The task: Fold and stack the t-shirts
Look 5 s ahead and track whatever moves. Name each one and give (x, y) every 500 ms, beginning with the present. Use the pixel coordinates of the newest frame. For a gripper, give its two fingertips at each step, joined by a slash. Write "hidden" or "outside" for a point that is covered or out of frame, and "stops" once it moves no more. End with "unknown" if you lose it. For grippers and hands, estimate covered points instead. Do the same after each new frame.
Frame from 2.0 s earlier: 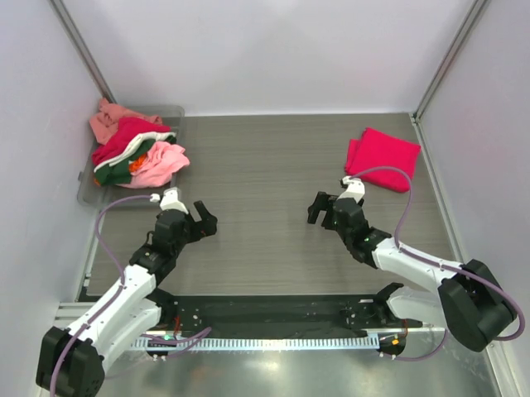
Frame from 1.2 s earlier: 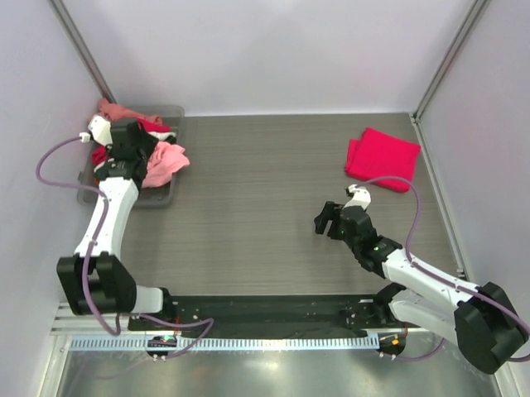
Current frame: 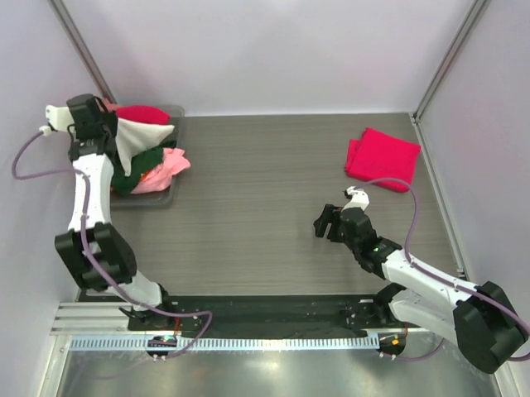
cream and green t-shirt: (135, 151) (124, 139) (132, 155) (136, 176) (137, 185) (137, 185) (134, 183) (164, 165) (238, 181) (260, 200) (259, 217)
crumpled crimson t-shirt: (129, 123) (132, 136) (132, 145) (140, 151) (143, 154) (143, 155) (144, 155) (144, 167) stops
salmon t-shirt: (117, 118) hidden (122, 127) stops
robot's left gripper: (111, 115)/(111, 115) (77, 71)/(77, 71) (107, 94)/(107, 93) (139, 149)/(144, 128) (131, 179)/(145, 154) (130, 208)/(139, 186) (119, 177)/(119, 176) (122, 80)/(122, 79) (244, 119)/(244, 118) (264, 88)/(264, 87) (203, 199)/(204, 199)
robot's right gripper: (315, 223)/(335, 225) (315, 223)/(335, 225) (315, 223)/(335, 225) (315, 223)/(335, 225) (314, 224)/(334, 226) (314, 224)/(334, 226) (314, 224)/(334, 226) (314, 223)/(334, 225) (316, 222)/(336, 224) (325, 214)/(343, 217) (330, 204)/(346, 208)

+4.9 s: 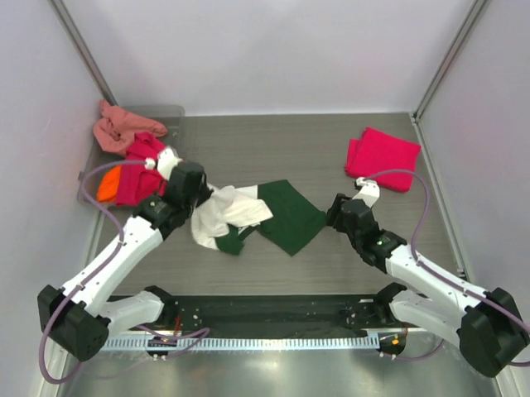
folded red t-shirt: (383, 159) (383, 159) (383, 160) (398, 163) stops
robot's left gripper: (205, 186)/(206, 186) (198, 210)/(200, 208) (193, 211)/(196, 209) (189, 209)/(192, 207) (175, 209)/(201, 194) (202, 203)/(232, 199) (239, 202)/(265, 206) (270, 208)/(285, 214) (267, 216)/(273, 219) (266, 204)/(266, 204) (258, 205)/(261, 205)
robot's right gripper: (329, 211)/(346, 215) (336, 170)/(336, 170) (347, 163)/(347, 163) (347, 171)/(356, 174) (332, 219)/(346, 222) (322, 218)/(333, 221) (331, 216)/(331, 216) (331, 218)/(331, 218) (330, 217)/(330, 217) (331, 217)/(331, 217) (333, 212)/(333, 212)

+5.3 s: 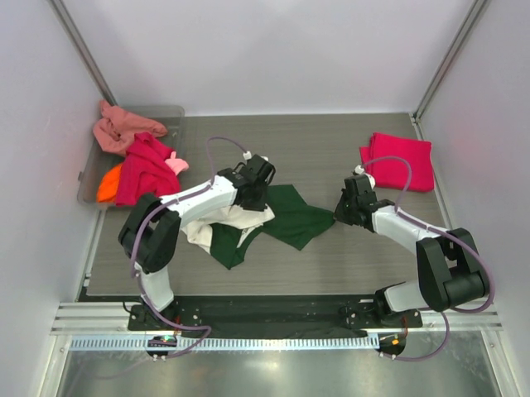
cream and green t-shirt: (257, 221) (257, 221) (257, 221) (257, 221) (257, 221) (257, 221) (258, 221) (257, 221) (270, 205) (263, 165) (291, 193)
robot's left gripper: (258, 209)/(261, 209) (262, 212)/(276, 215) (263, 213)/(267, 214) (261, 207)/(268, 208) (268, 217)/(280, 220) (263, 214)/(268, 216) (271, 214)/(271, 214) (270, 213)/(270, 213) (238, 159)/(238, 159) (153, 119)/(153, 119) (131, 144)/(131, 144)
robot's right gripper: (336, 216)/(336, 216) (336, 216)/(336, 216) (336, 217)/(336, 217) (335, 217)/(335, 217) (336, 217)/(336, 217) (335, 217)/(335, 217) (330, 219)/(337, 221) (332, 218)/(332, 218) (363, 159)/(363, 159) (428, 107)/(428, 107) (526, 127)/(526, 127)

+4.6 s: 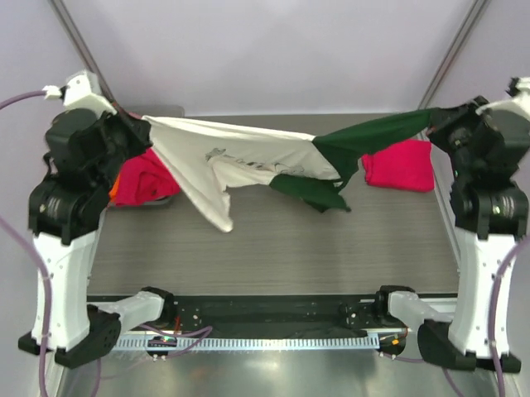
cream and green t-shirt: (261, 160) (294, 198) (297, 225) (282, 143) (284, 107) (286, 161) (285, 196) stops
robot's left gripper: (147, 122)/(147, 121) (133, 140)/(133, 140) (182, 150)/(182, 150) (182, 65)/(182, 65) (175, 74)/(175, 74) (192, 183)/(192, 183) (193, 218)/(193, 218) (188, 231)/(188, 230) (185, 234)/(186, 234) (182, 238)/(182, 238) (180, 230)/(180, 230)
robot's right gripper: (437, 111)/(437, 111) outside (428, 80)/(428, 80) (391, 22)/(391, 22) (420, 45)/(420, 45) (388, 170)/(388, 170) (382, 205)/(382, 206) (356, 204)/(356, 204) (362, 169)/(362, 169) (357, 163)/(357, 163) (354, 158)/(354, 158)

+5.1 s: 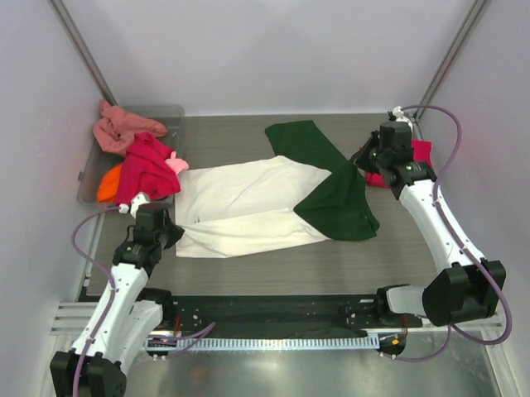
robot's left gripper: (180, 229)/(180, 229) (183, 231)/(183, 231) (179, 237)/(179, 237) (179, 232)/(180, 231) (179, 230)/(179, 230) (179, 223)/(181, 222) (167, 221)/(183, 210) (164, 239)/(181, 218) (179, 258)/(190, 240) (181, 259)/(189, 244) (183, 254)/(187, 245)
robot's right gripper: (355, 157)/(355, 157) (365, 164)/(365, 164) (356, 172)/(356, 172) (355, 161)/(355, 161) (351, 158)/(351, 158) (346, 151)/(346, 151) (330, 149)/(347, 159) (363, 193)/(373, 202) (357, 238)/(365, 246) (356, 229)/(361, 236) (361, 229)/(361, 229)

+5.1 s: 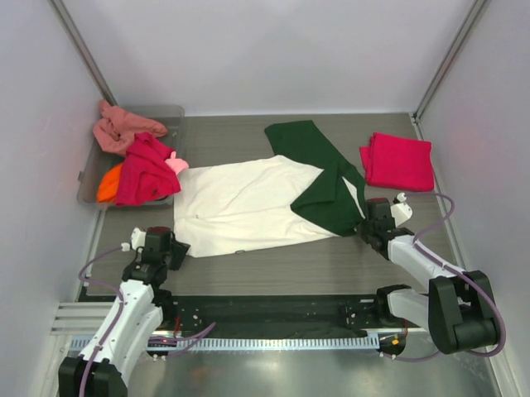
cream and green t-shirt: (277, 195) (277, 194) (276, 193) (275, 193) (275, 193) (275, 193) (276, 195) (279, 196) (281, 195) (287, 191) (294, 175)
robot's left gripper: (183, 254)/(187, 246) (182, 252)/(182, 252) (178, 235)/(178, 235) (178, 246)/(178, 246) (178, 246)/(178, 246) (178, 248)/(178, 248) (178, 250)/(178, 250) (178, 245)/(178, 245) (177, 235)/(177, 235) (158, 165)/(158, 165) (142, 145)/(142, 145)
robot's right gripper: (361, 229)/(361, 229) (363, 226)/(363, 226) (365, 197)/(372, 205) (363, 221)/(373, 230) (359, 216)/(370, 225) (362, 212)/(370, 220) (374, 222)/(375, 222) (376, 223)/(376, 223) (386, 212)/(386, 212) (409, 149)/(409, 149) (466, 119)/(466, 120)

